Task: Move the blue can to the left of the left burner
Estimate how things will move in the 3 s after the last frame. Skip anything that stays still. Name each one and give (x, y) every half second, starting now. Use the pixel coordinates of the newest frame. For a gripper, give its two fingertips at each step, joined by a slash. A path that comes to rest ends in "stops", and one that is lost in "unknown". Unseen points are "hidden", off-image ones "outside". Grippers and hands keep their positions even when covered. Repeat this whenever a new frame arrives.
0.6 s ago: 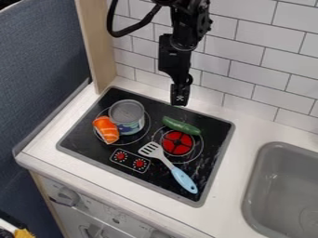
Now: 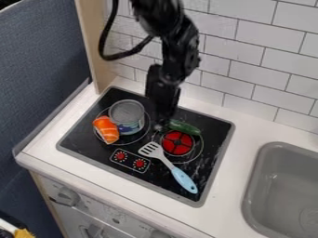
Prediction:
blue tin can: (127, 117) (127, 117) (126, 117) (120, 114) (112, 106) (106, 99) (103, 99)
black robot gripper: (159, 131)/(168, 116) (142, 131)/(158, 114) (131, 133)/(152, 116) (126, 130)/(146, 115) (119, 121)/(137, 107) (113, 111)/(130, 100) (111, 112)/(126, 98)

